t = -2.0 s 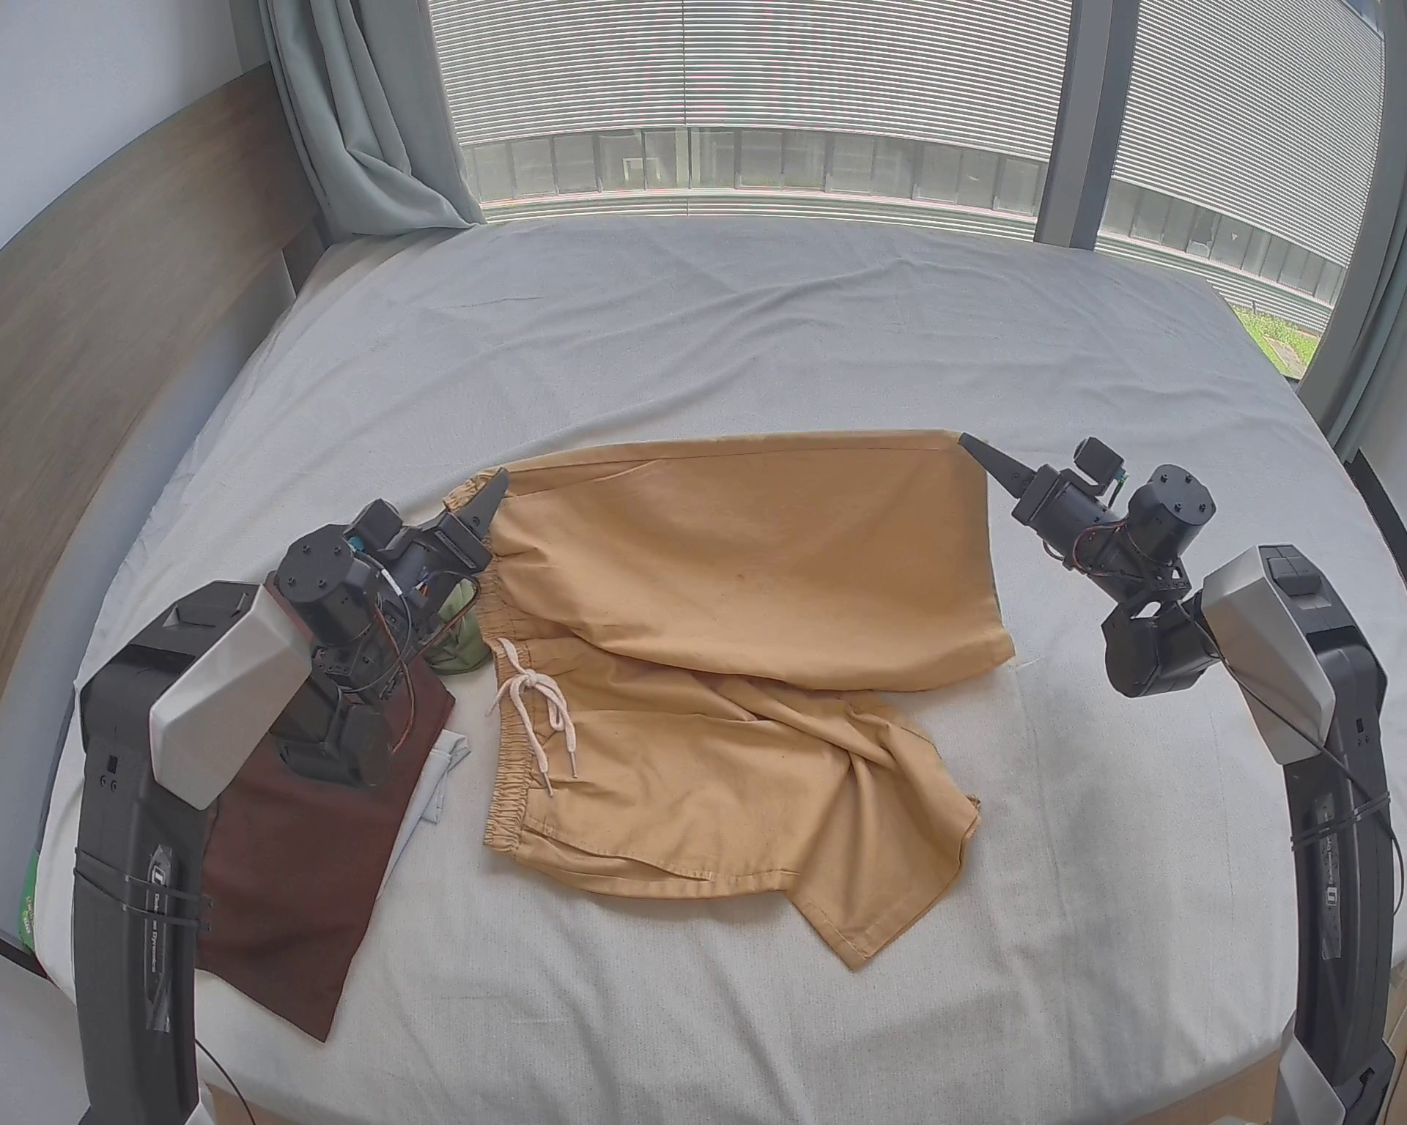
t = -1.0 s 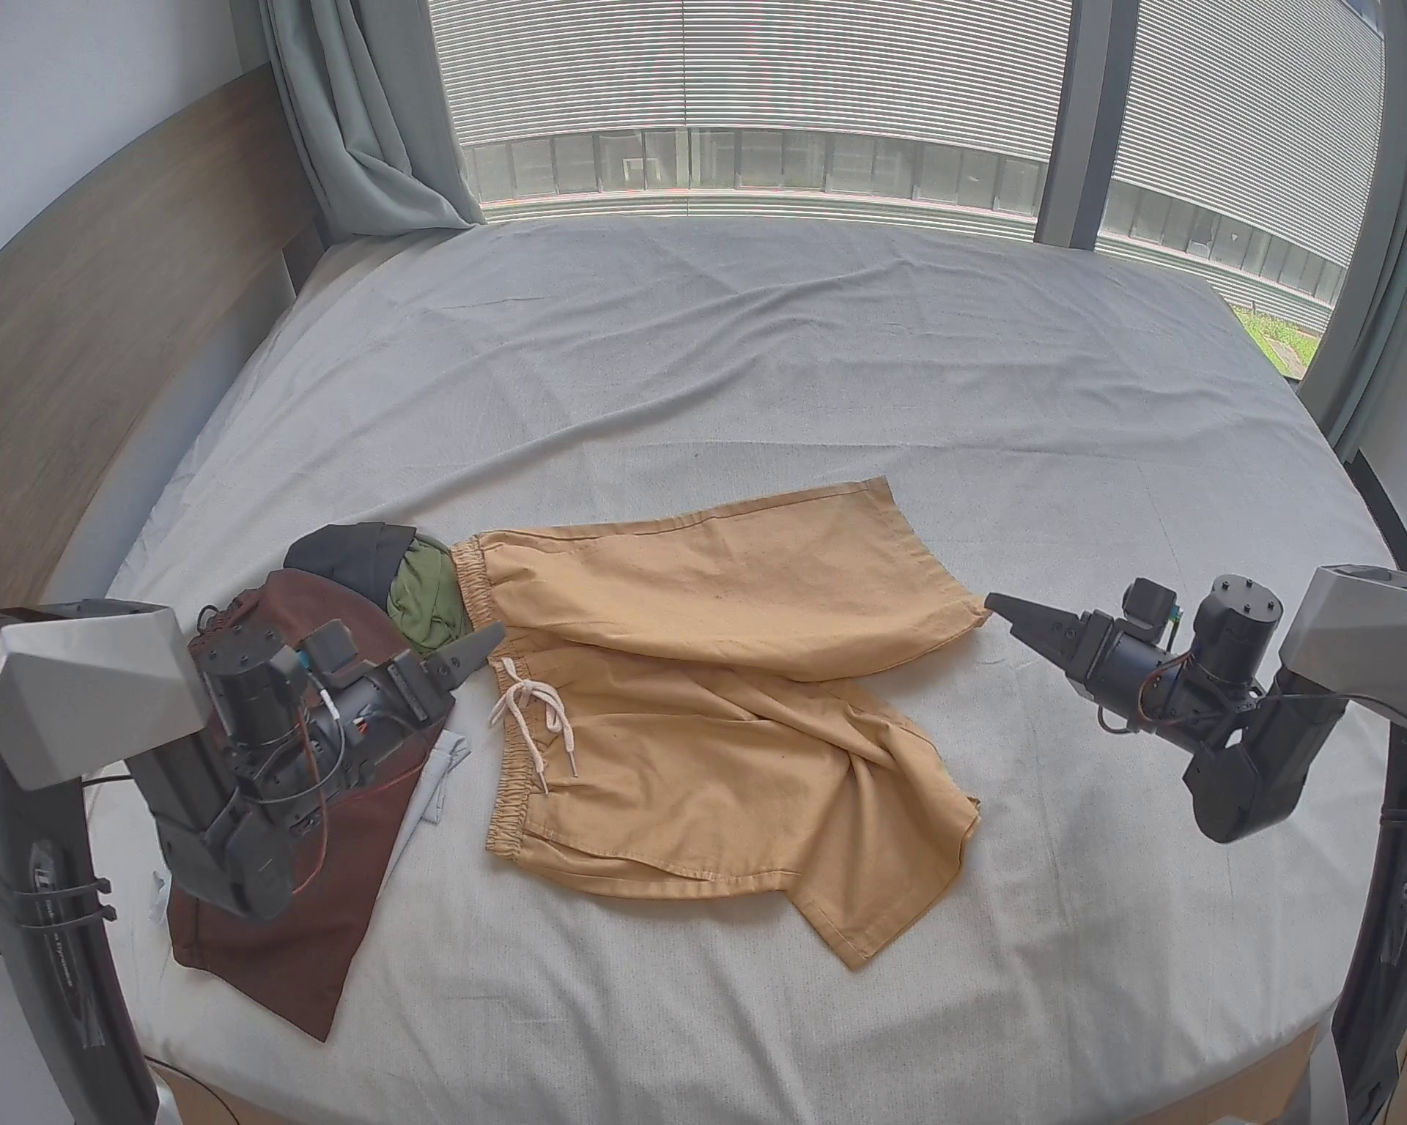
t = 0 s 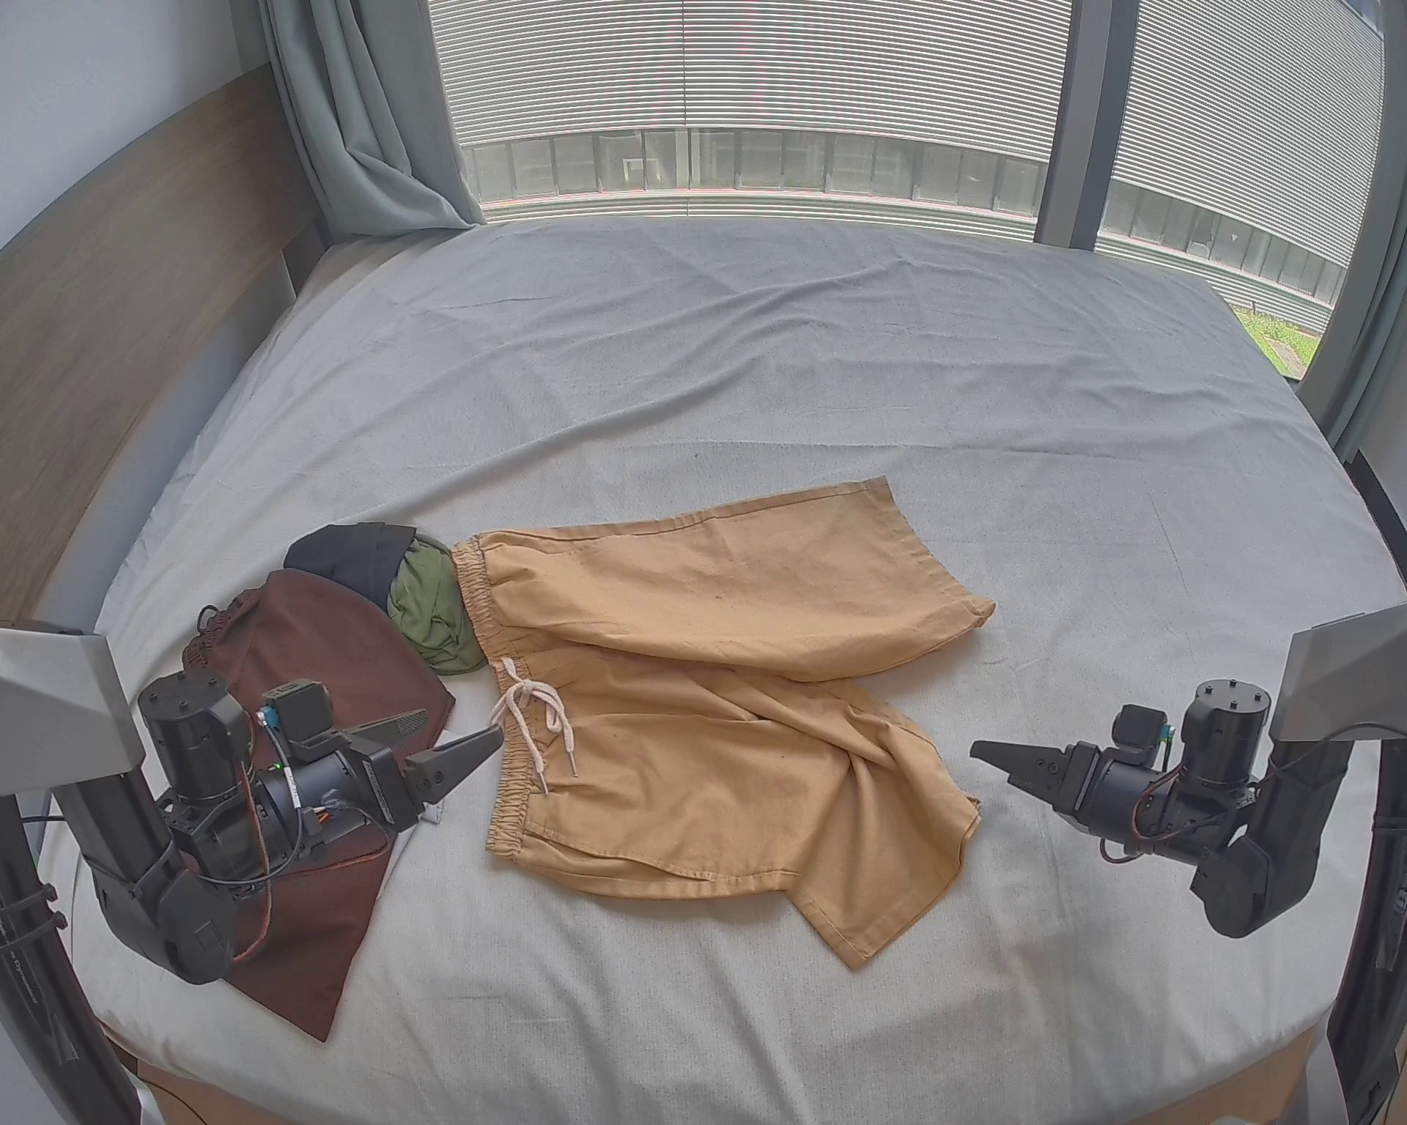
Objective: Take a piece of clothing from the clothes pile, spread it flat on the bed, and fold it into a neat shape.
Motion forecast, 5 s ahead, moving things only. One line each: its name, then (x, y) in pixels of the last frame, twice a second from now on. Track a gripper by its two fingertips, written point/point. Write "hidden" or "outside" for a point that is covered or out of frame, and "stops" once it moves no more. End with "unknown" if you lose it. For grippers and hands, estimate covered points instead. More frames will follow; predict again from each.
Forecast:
robot's right gripper: (976, 745)/(1012, 772) (937, 780)/(982, 806) (906, 775)/(950, 810) (919, 732)/(959, 772) (961, 739)/(963, 741) (987, 678)/(988, 680) (995, 652)/(997, 654) (997, 639)/(999, 640) (974, 640)/(1021, 658) (983, 712)/(1035, 717) (966, 816)/(1021, 808)

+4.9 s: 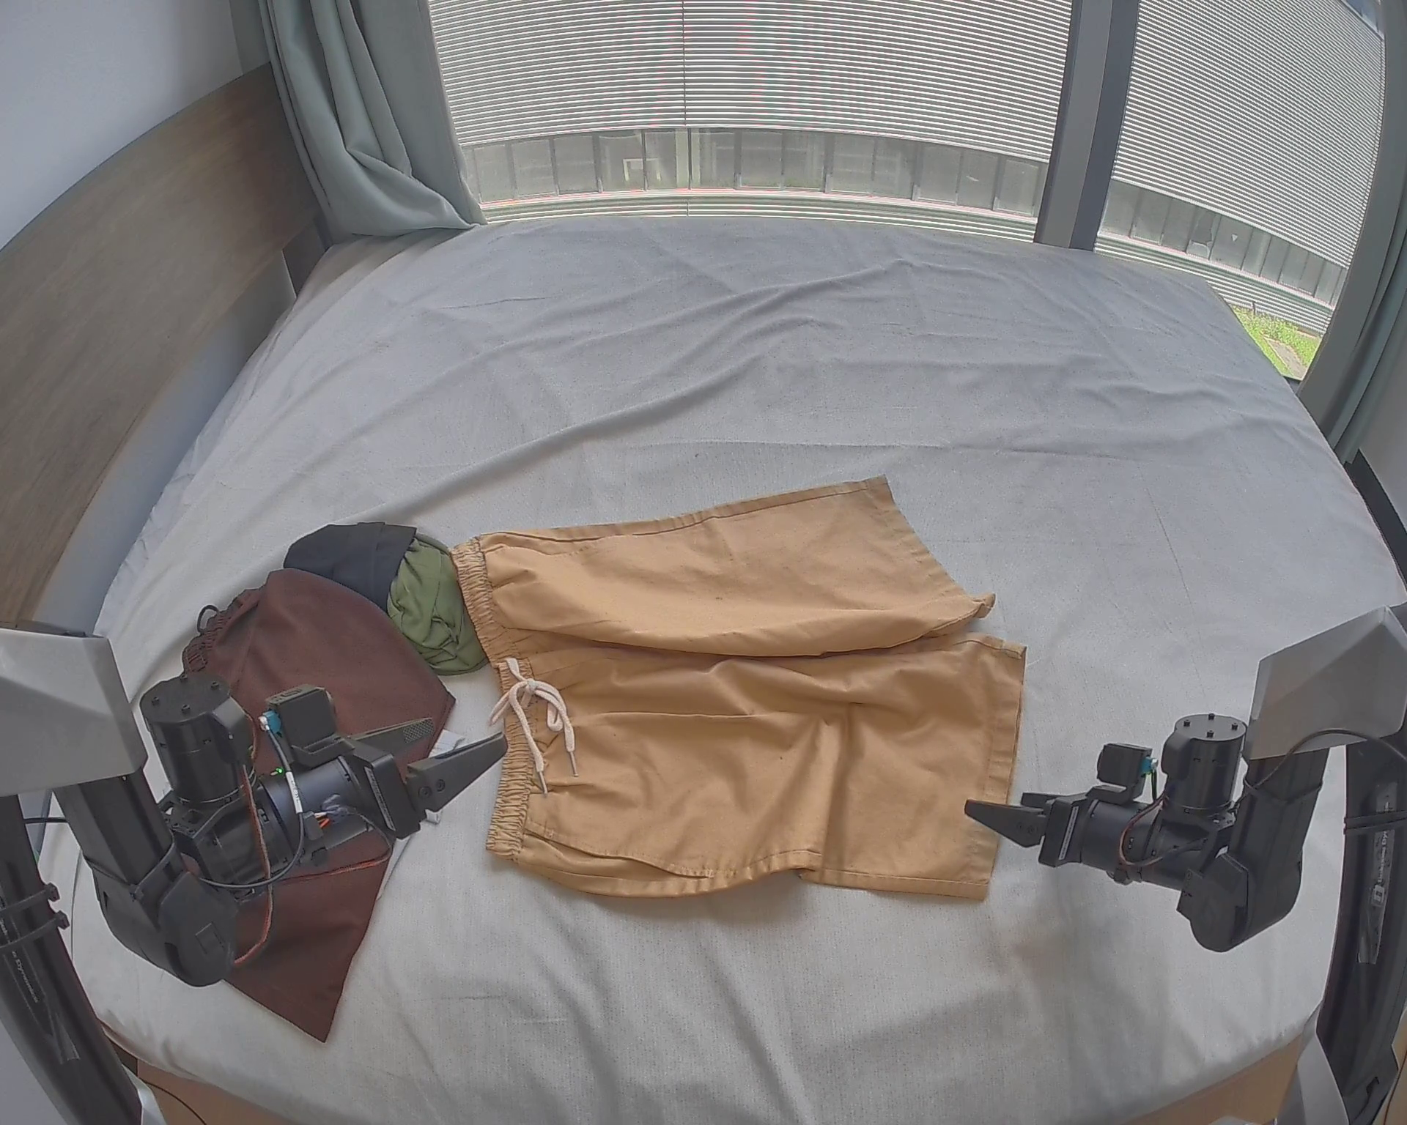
robot's left gripper: (434, 727)/(503, 745) (433, 727)/(503, 746) (432, 726)/(502, 744) (433, 727)/(502, 745) (434, 733)/(504, 750) (437, 739)/(506, 757) (444, 767)/(513, 783) (443, 775)/(511, 788) (445, 797)/(512, 807) (468, 827)/(531, 824) (488, 845)/(551, 841)
robot's right gripper: (971, 801)/(1025, 793) (944, 862)/(999, 850) (937, 888)/(978, 877) (963, 882)/(967, 882) (1000, 886)/(1004, 885) (973, 901)/(1024, 887) (951, 975)/(1002, 937) (945, 973)/(985, 923) (931, 926)/(965, 869) (933, 905)/(967, 849) (931, 907)/(965, 851)

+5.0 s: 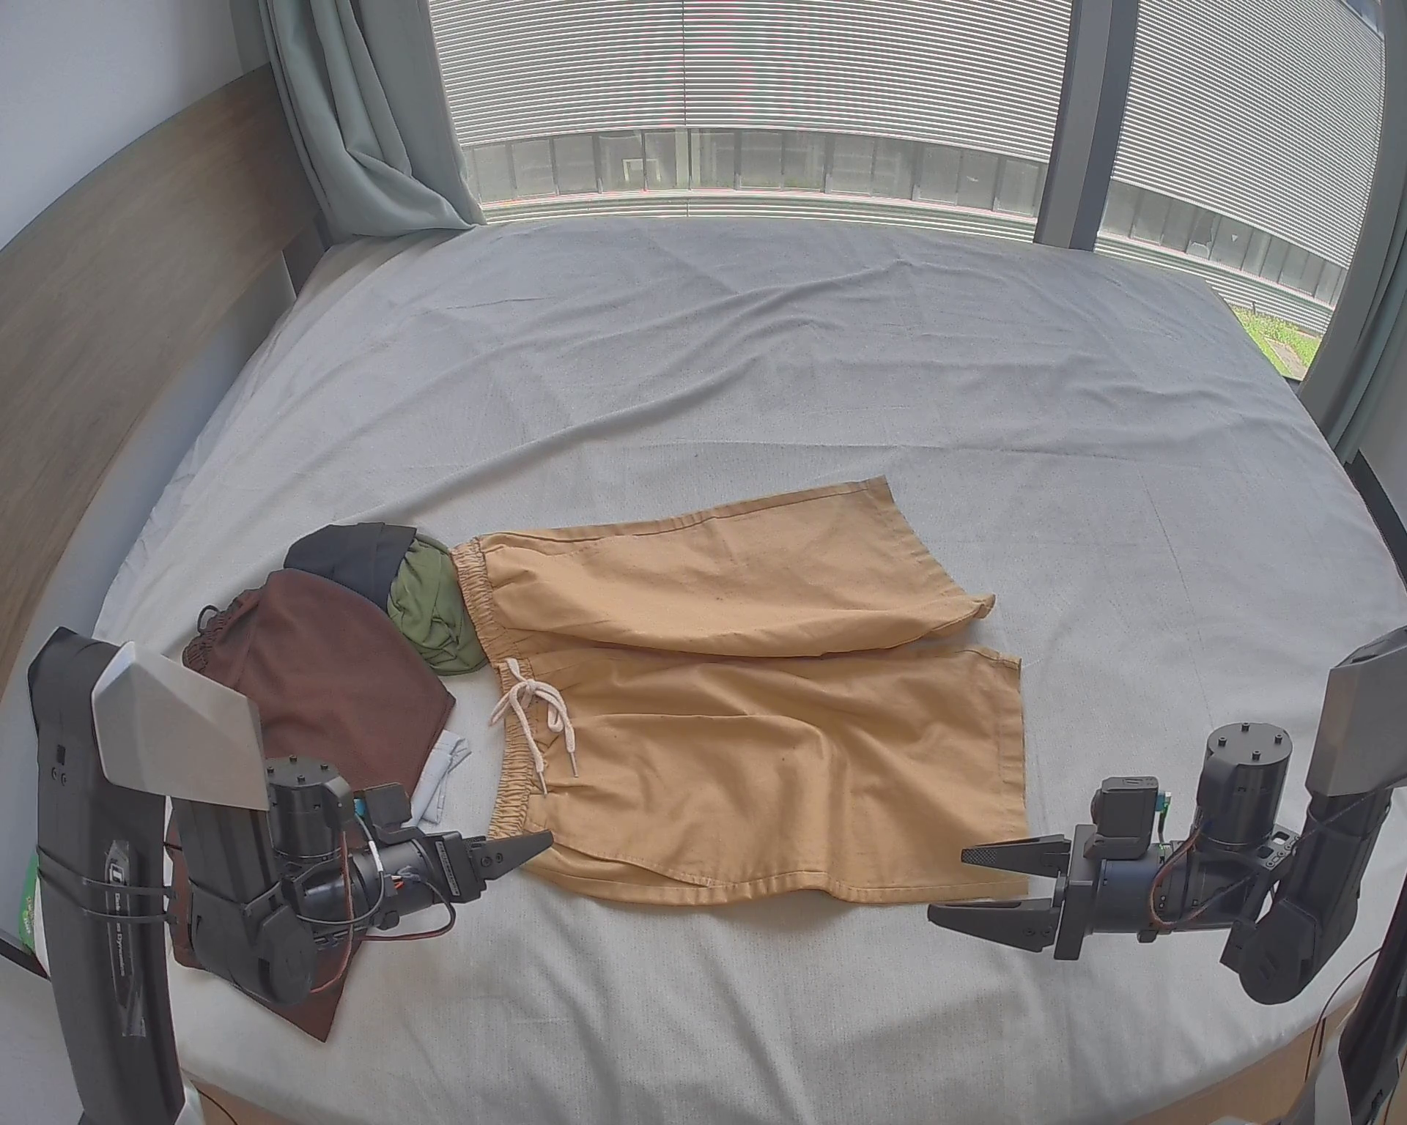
tan drawstring shorts: (747, 699) (747, 699) (747, 699) (743, 705) (743, 705) (743, 705) (743, 705) (743, 705) (741, 725) (736, 745) (735, 752)
robot's left gripper: (488, 845)/(551, 841) (501, 844)/(556, 838) (518, 843)/(523, 843) (495, 850)/(499, 850) (497, 850)/(502, 849) (497, 848)/(502, 848) (496, 848)/(501, 848) (496, 847)/(501, 847) (478, 880)/(483, 880) (463, 922)/(467, 924) (462, 934)/(467, 936)
robot's right gripper: (931, 907)/(965, 851) (930, 909)/(964, 852) (940, 903)/(978, 853) (962, 912)/(1008, 870) (986, 908)/(1032, 872) (988, 907)/(1035, 875) (972, 897)/(1021, 869) (994, 879)/(997, 877) (1004, 906)/(1007, 904) (1010, 935)/(1013, 932) (1012, 947)/(1014, 944)

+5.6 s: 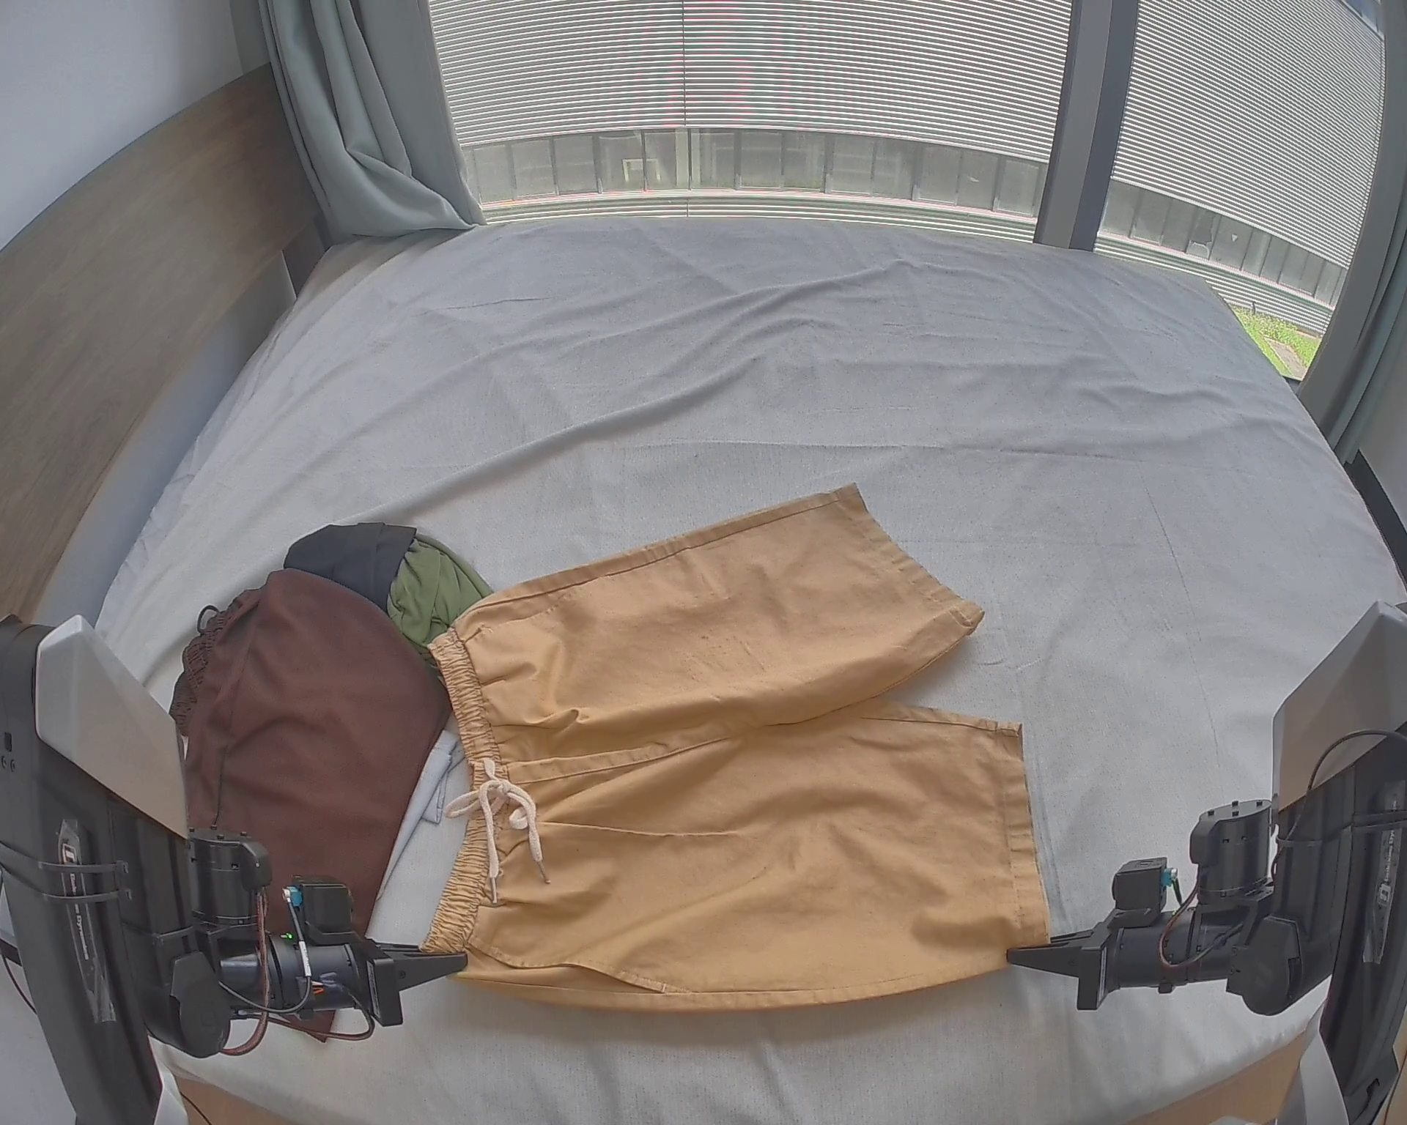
tan drawstring shorts: (734, 760) (734, 757) (734, 753) (734, 746) (734, 738) (734, 726) (733, 709) (732, 704) (730, 698) (723, 670) (727, 658)
robot's left gripper: (458, 960)/(462, 963) (463, 943)/(467, 946) (473, 887)/(477, 890) (475, 854)/(479, 856) (470, 832)/(475, 833) (464, 813)/(468, 814) (459, 799)/(464, 799) (459, 797)/(464, 797) (458, 794)/(462, 794) (443, 764)/(448, 763) (437, 737)/(442, 736)
robot's right gripper: (1011, 952)/(1013, 949) (1010, 933)/(1013, 930) (1001, 900)/(1003, 897) (1002, 869)/(1004, 867) (1011, 849)/(1014, 846) (1021, 822)/(1023, 819) (1036, 778)/(1038, 775) (1042, 763)/(1044, 760) (1040, 754)/(1042, 751) (1022, 671)/(1025, 669) (994, 557)/(996, 557)

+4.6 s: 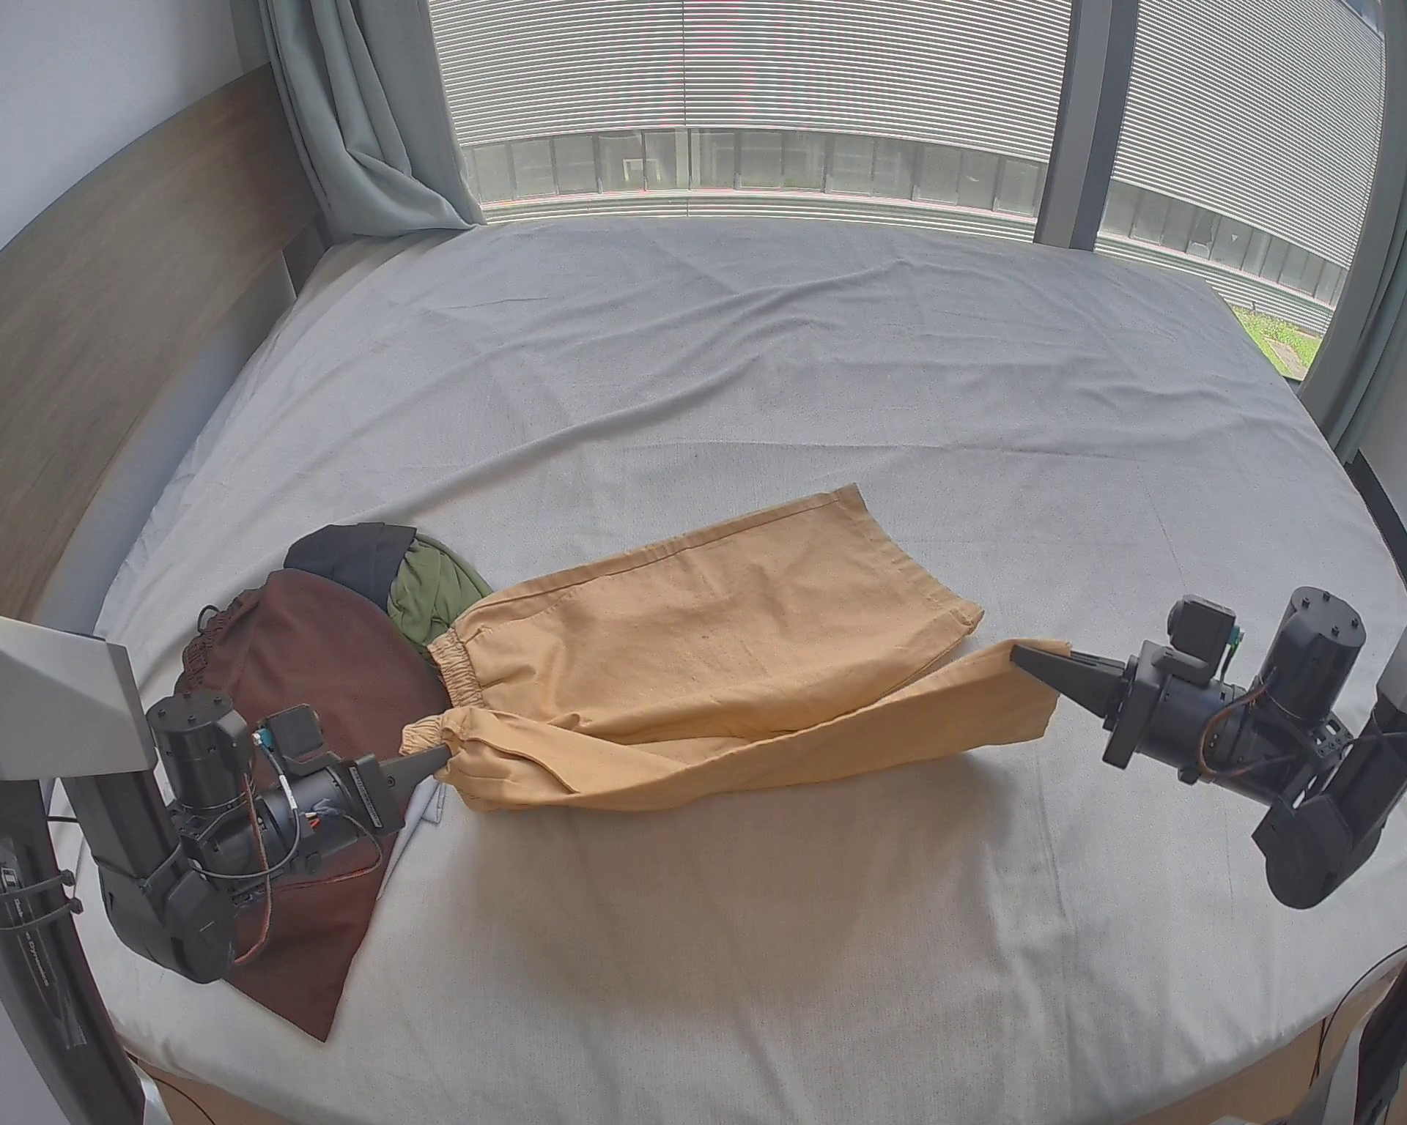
robot's left gripper: (441, 755)/(446, 755) (436, 732)/(440, 730) (432, 709)/(436, 708) (433, 703)/(438, 702) (435, 687)/(439, 684) (445, 680)/(449, 677) (448, 664)/(456, 658) (415, 666)/(463, 623) (412, 660)/(461, 616) (411, 655)/(465, 616) (406, 646)/(466, 615)
robot's right gripper: (1016, 648)/(1018, 646) (986, 544)/(987, 544) (958, 490)/(960, 490) (940, 440)/(943, 441) (929, 431)/(931, 432) (908, 442)/(910, 443) (892, 454)/(895, 454) (869, 454)/(909, 469) (861, 485)/(905, 500) (873, 519)/(919, 532) (893, 556)/(939, 566)

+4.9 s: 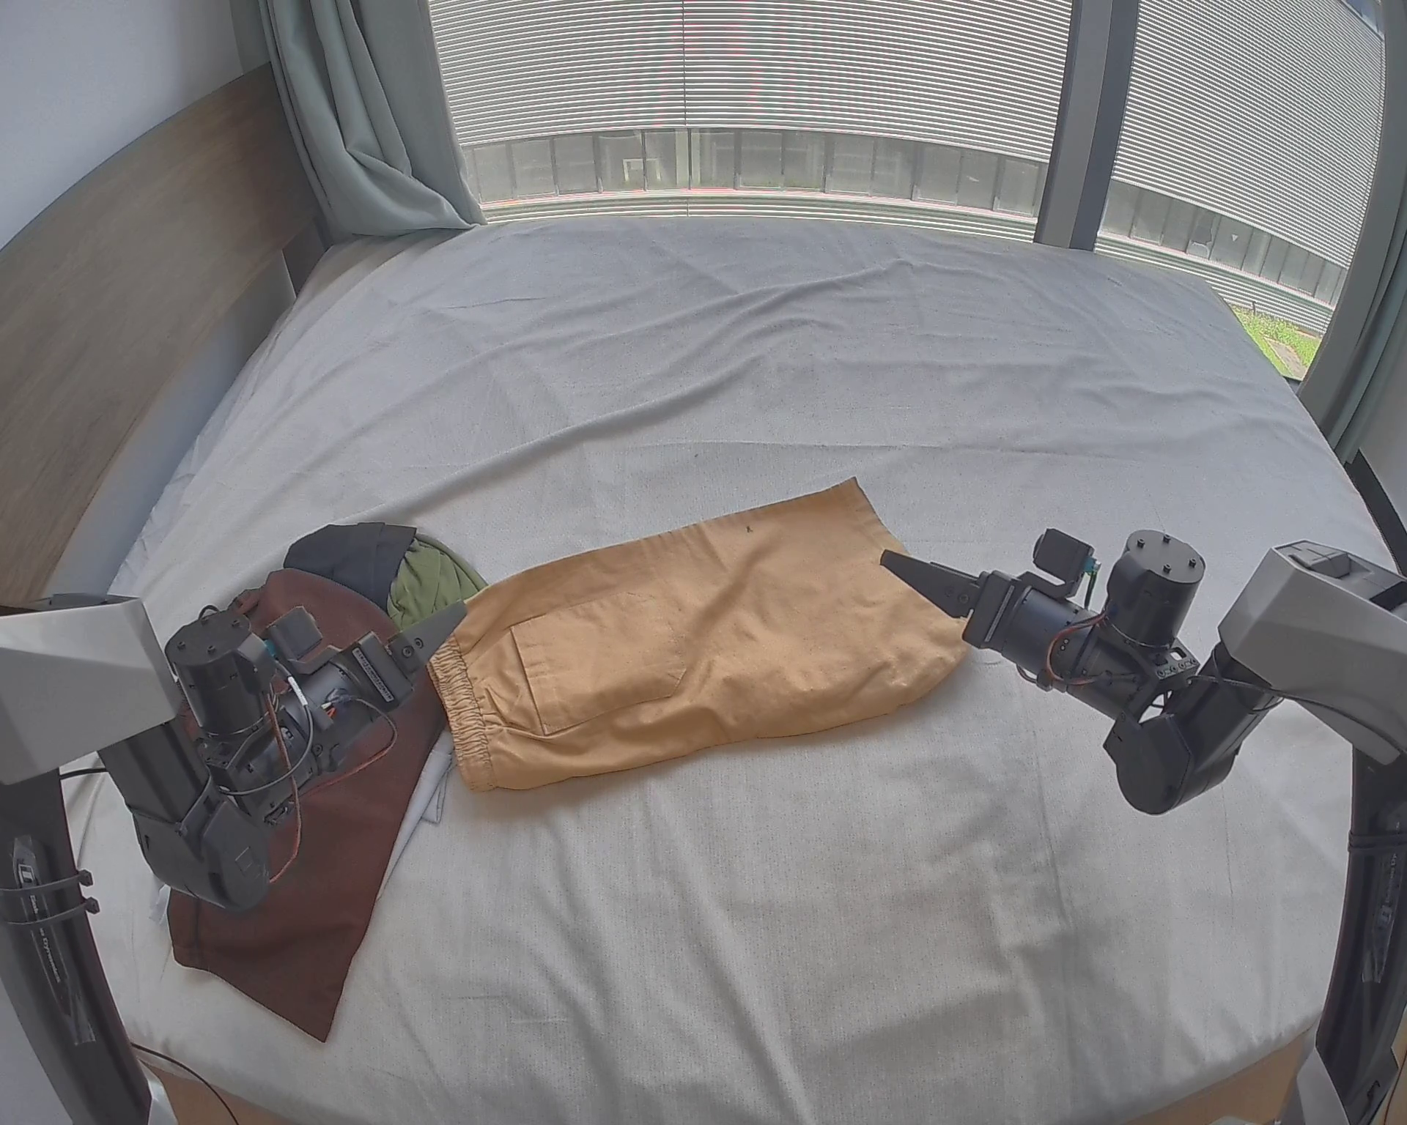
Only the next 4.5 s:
robot's left gripper: (407, 646)/(463, 612) (414, 650)/(481, 631) stops
robot's right gripper: (887, 554)/(933, 565) (899, 557)/(945, 569) (890, 578)/(936, 588) (874, 629)/(922, 639) (864, 676)/(913, 686) (853, 703)/(901, 712) (838, 685)/(883, 703) (807, 668)/(854, 688) (822, 681)/(836, 688) (828, 687)/(831, 688)

